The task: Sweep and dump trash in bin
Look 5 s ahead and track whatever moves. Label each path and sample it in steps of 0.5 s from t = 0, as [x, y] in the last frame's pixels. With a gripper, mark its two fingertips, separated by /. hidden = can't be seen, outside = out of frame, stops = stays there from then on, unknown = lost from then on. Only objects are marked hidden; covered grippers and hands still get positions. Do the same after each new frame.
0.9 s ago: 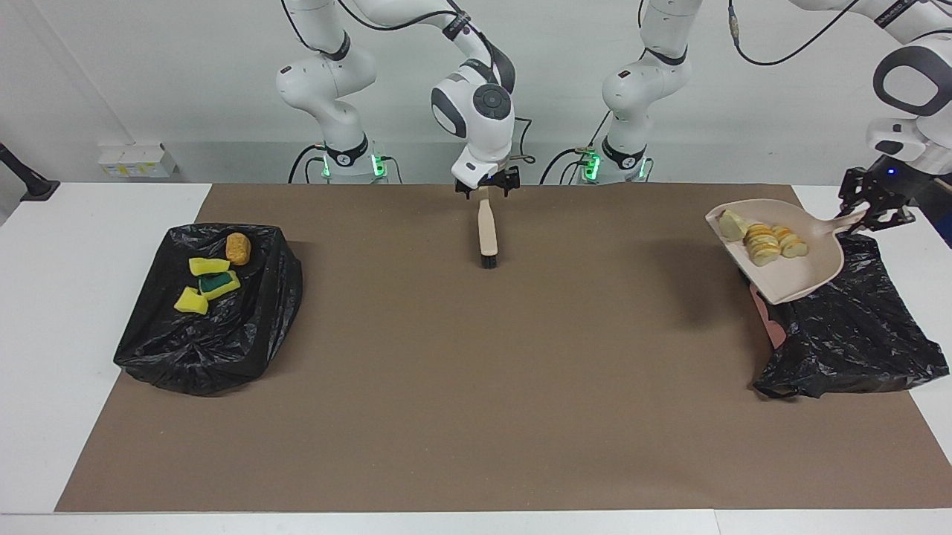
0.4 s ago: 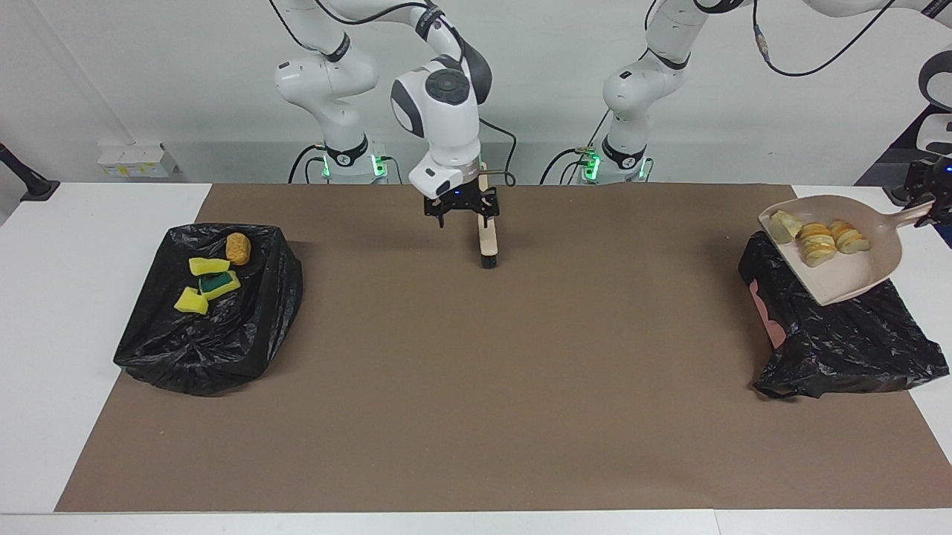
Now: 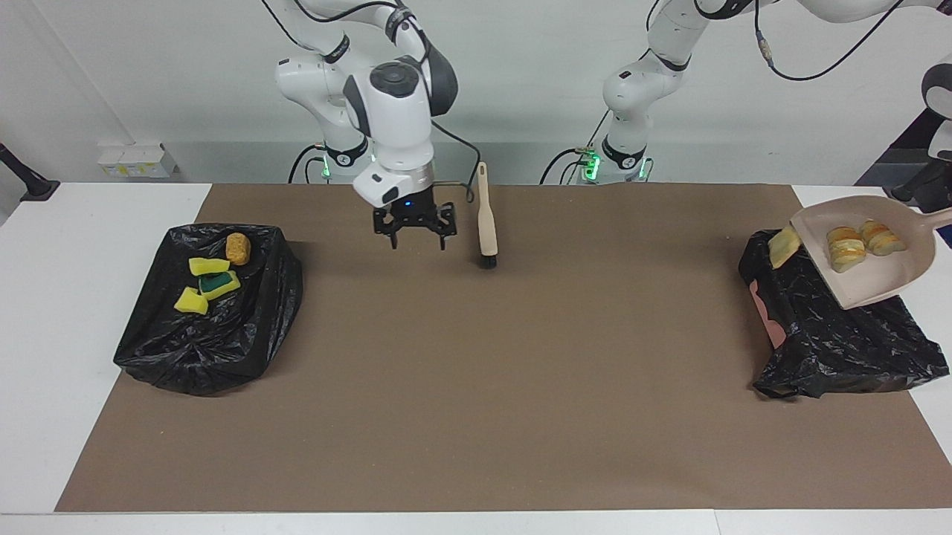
beige dustpan: [867, 248] [890, 251] [902, 246] [907, 241] [882, 243] [814, 261] [754, 271] [674, 284] [590, 300] [535, 320] [516, 337]
large striped bread piece: [845, 248] [838, 263] [816, 272] [797, 279] [797, 279] hidden [797, 279] stops
small striped bread piece: [881, 238] [874, 250] [848, 275] [826, 296] [826, 296] hidden [826, 296] stops
robot's left gripper: outside outside outside outside outside [835, 181]/[855, 184] [752, 196]/[771, 196] [677, 210]/[694, 211] [593, 227]/[608, 230] [523, 263]/[537, 265] [508, 284]/[522, 286]
robot's right gripper: [399, 246]/[443, 247] [292, 261]/[341, 263] [209, 216]/[263, 220] [197, 165]/[251, 169] [201, 165]/[255, 168] [203, 165]/[258, 168] [203, 165]/[257, 168] [203, 165]/[257, 168] [203, 165]/[258, 168] [188, 164]/[241, 169] [185, 165]/[240, 168]

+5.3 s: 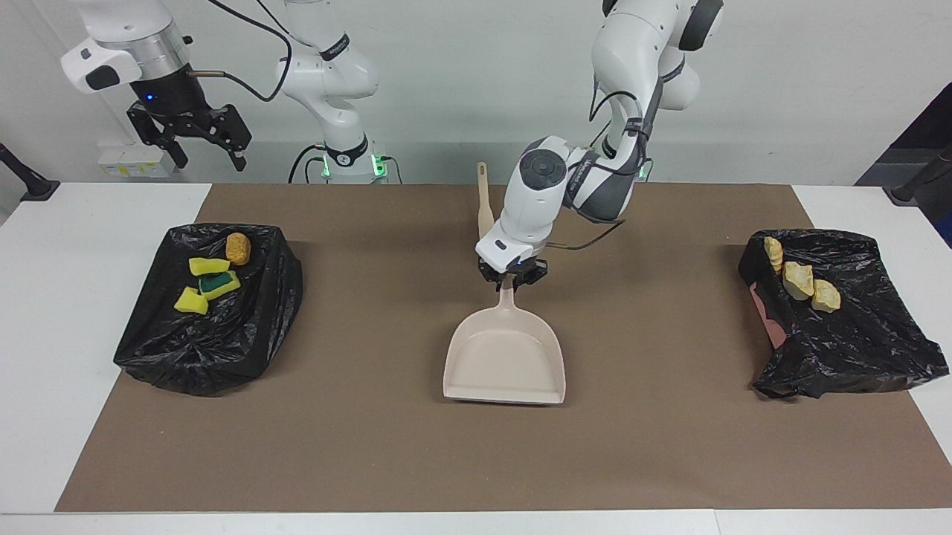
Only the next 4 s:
robot's left gripper: [499, 289]/[512, 290] [501, 296]/[542, 296] [571, 312]/[611, 305] [655, 291]/[700, 290] [704, 255]/[752, 258] [731, 218]/[782, 220] [732, 218]/[782, 220] [732, 218]/[782, 219] [733, 211]/[782, 211]

